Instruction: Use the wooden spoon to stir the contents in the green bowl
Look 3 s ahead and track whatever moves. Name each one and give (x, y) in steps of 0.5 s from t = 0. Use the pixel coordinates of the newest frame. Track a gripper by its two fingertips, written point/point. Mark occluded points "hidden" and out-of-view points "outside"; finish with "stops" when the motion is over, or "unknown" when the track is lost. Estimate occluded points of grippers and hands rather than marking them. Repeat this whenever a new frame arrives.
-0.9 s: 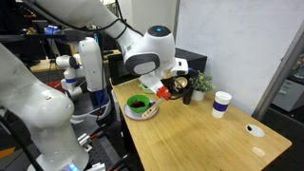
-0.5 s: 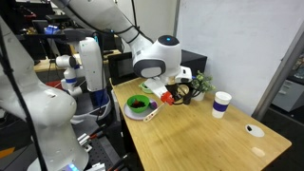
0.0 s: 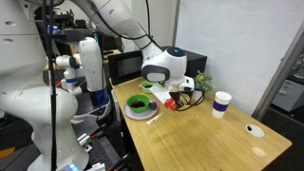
wooden spoon: (168, 111) (169, 121) (170, 128) (171, 131) stops
gripper: (174, 110)/(171, 108) (174, 121)/(172, 118) (176, 127)/(174, 124) (181, 130)/(172, 123) (174, 119)/(162, 115) (163, 107)/(151, 105) (158, 103)/(146, 100)

